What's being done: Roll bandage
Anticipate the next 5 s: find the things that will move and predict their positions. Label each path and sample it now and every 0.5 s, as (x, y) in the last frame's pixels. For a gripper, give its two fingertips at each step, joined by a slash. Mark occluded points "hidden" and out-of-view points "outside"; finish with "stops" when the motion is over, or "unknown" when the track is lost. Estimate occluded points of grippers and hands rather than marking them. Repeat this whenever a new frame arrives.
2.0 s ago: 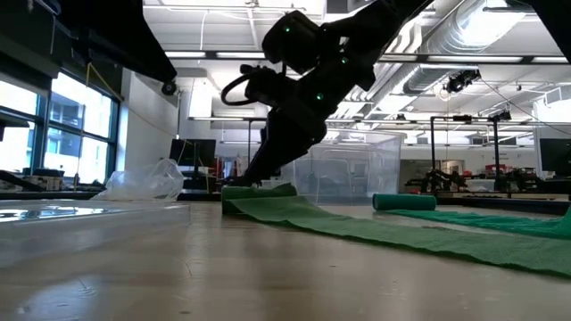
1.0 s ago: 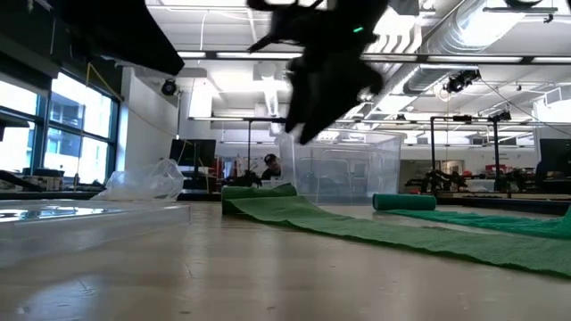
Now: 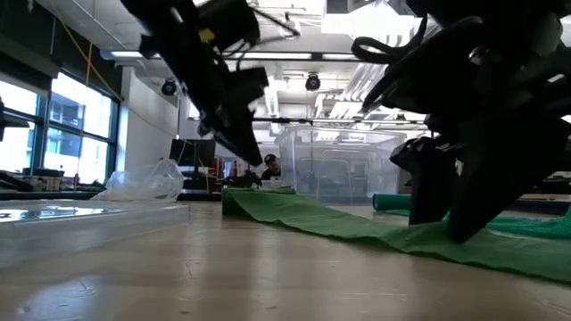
green bandage roll: (384, 231) (414, 228) (414, 226) (419, 225) (419, 228) (416, 229) (413, 231) (415, 228) (419, 224) (423, 219) (423, 218)
robot's left gripper: (257, 164)/(259, 164) (243, 210)/(244, 211) (253, 158)/(253, 158) (327, 30)/(326, 30) (336, 172)/(336, 172) (334, 78)/(334, 78) (308, 173)/(308, 173) (320, 95)/(320, 95) (335, 192)/(335, 192) (319, 194)/(319, 194) (335, 184)/(335, 184)
robot's right gripper: (463, 250)/(425, 246) (550, 270)/(520, 266) (533, 258)/(512, 253) (504, 252)/(487, 249) (451, 243)/(442, 241) (448, 238)/(440, 237) (446, 220)/(437, 222) (441, 214)/(430, 215) (469, 225)/(456, 226) outside outside

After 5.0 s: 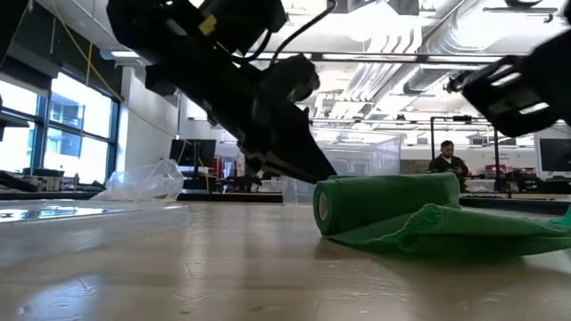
green bandage roll: (423, 218) (416, 221) (407, 203) (418, 172) (429, 140) (430, 133) (439, 120) (454, 98) (468, 76) (383, 104) (298, 132)
robot's left gripper: (335, 184)/(335, 184) (336, 183)/(336, 183) (359, 149)/(359, 149) (360, 149)/(360, 149) (369, 133)/(369, 133) (354, 195)/(354, 195) (330, 223)/(330, 223) (368, 161)/(368, 161) (273, 59)/(273, 59) (220, 79)/(220, 79) (193, 120)/(193, 120)
robot's right gripper: outside (569, 279)/(516, 258) (494, 193)/(493, 193) outside outside outside outside outside outside (320, 21)/(320, 21) (324, 41)/(324, 41)

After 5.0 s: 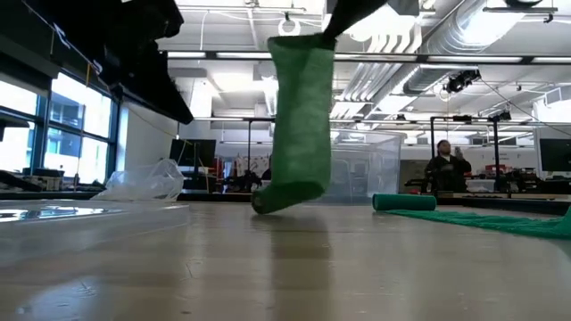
green bandage roll: (298, 132) (321, 163) (327, 177) (349, 180) (359, 176) (379, 168) (418, 200) (441, 236) (434, 235) (438, 229) (441, 225)
robot's left gripper: (193, 120)/(193, 120) (244, 123)/(244, 123) (307, 179)/(307, 179) (299, 176)/(299, 176) (322, 189)/(322, 189) (303, 201)/(303, 201) (296, 207)/(296, 207) (310, 182)/(310, 182) (325, 143)/(325, 143) (312, 198)/(312, 198) (306, 201)/(306, 201)
robot's right gripper: (324, 41)/(324, 41) (387, 114)/(387, 114) (394, 140)/(394, 140) (451, 139)/(451, 139) (458, 137)/(458, 137) (478, 136)/(478, 136) outside outside outside outside outside

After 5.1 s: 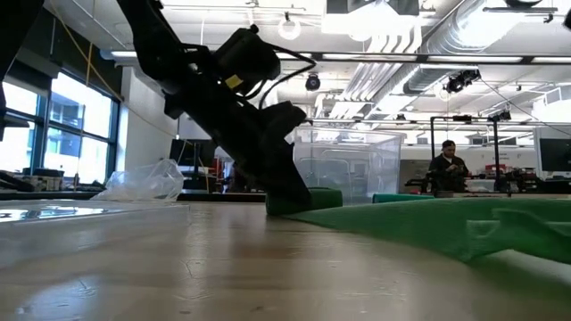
green bandage roll: (442, 224) (455, 206) (457, 202) (459, 187) (459, 179) (467, 189) (476, 200) (515, 149) (469, 119) (366, 103) (289, 101)
robot's left gripper: (306, 203)/(306, 203) (311, 197)/(311, 197) (310, 191)/(310, 191) (305, 192)/(305, 192) (302, 195)/(302, 195) (297, 198)/(297, 198) (314, 187)/(314, 187) (328, 137)/(328, 137) outside outside (221, 32)/(221, 32)

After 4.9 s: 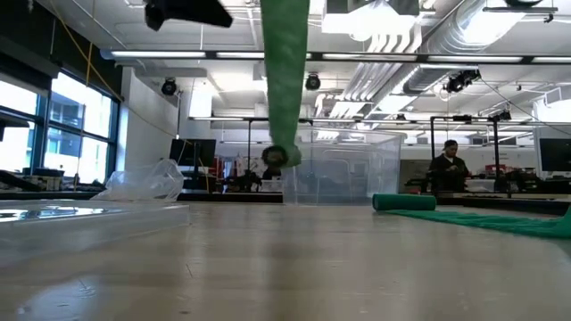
green bandage roll: (284, 89) (310, 147) (335, 158) (377, 130) (440, 148) (437, 192) (444, 208) hidden hidden hidden (497, 37)
robot's left gripper: (232, 22)/(232, 22) (219, 71)/(219, 71) (288, 126)/(288, 126) (295, 196)/(295, 196) (286, 201)/(286, 201) (286, 202)/(286, 202) (286, 193)/(286, 193) (301, 172)/(301, 172) (327, 112)/(327, 112) (305, 6)/(305, 6) outside
robot's right gripper: outside (357, 87)/(357, 87) (433, 127)/(433, 127) (513, 93)/(513, 93) outside outside outside outside outside outside outside

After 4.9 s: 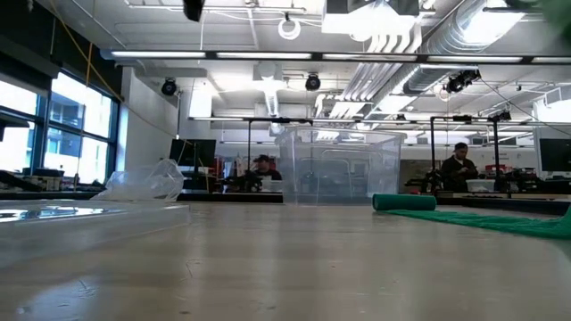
green bandage roll: (557, 18) (260, 111) (260, 111) (316, 137) (371, 163) (396, 179) (401, 189) (415, 145) (428, 102) (421, 84) (385, 104)
robot's left gripper: outside outside outside outside outside (350, 61)/(353, 47) (423, 173)/(447, 178) (385, 236)/(401, 255) (407, 145)/(412, 144) outside outside
robot's right gripper: outside outside outside outside outside (363, 47)/(363, 47) (365, 47)/(365, 47) (372, 40)/(372, 40) (393, 51)/(393, 51) (412, 144)/(412, 144) (469, 174)/(469, 174)

